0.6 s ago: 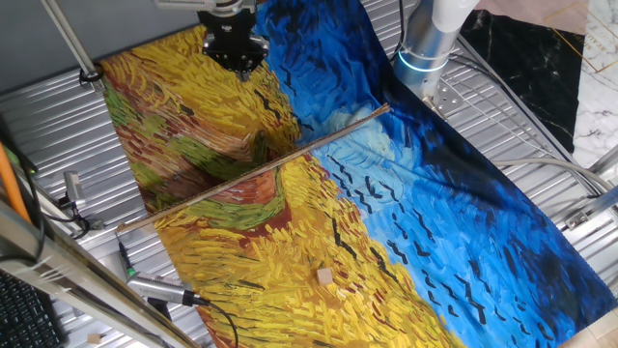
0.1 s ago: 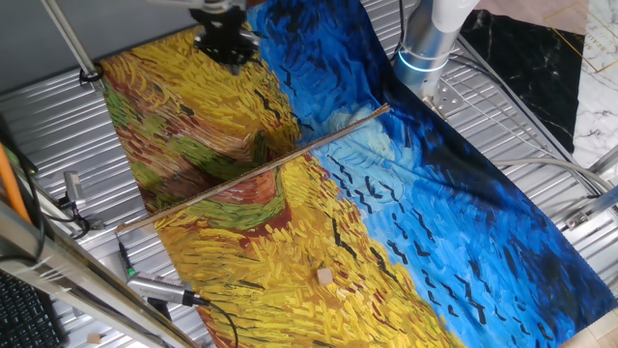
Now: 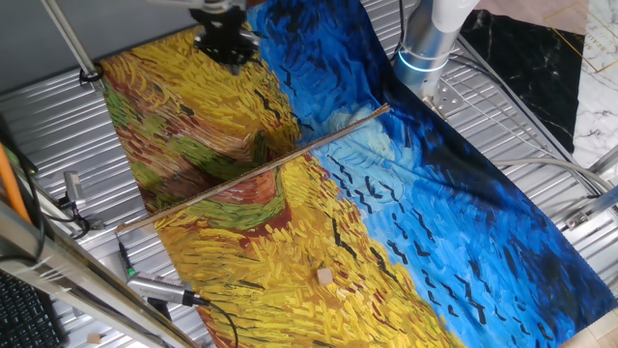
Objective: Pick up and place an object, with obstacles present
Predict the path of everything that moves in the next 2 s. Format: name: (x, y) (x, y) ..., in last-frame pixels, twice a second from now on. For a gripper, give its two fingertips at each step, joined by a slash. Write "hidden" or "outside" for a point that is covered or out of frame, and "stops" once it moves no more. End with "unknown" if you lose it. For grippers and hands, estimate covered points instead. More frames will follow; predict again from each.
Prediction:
gripper: (234, 71)/(234, 71) (207, 74)/(207, 74) (207, 82)/(207, 82) (213, 77)/(213, 77) (212, 77)/(212, 77)

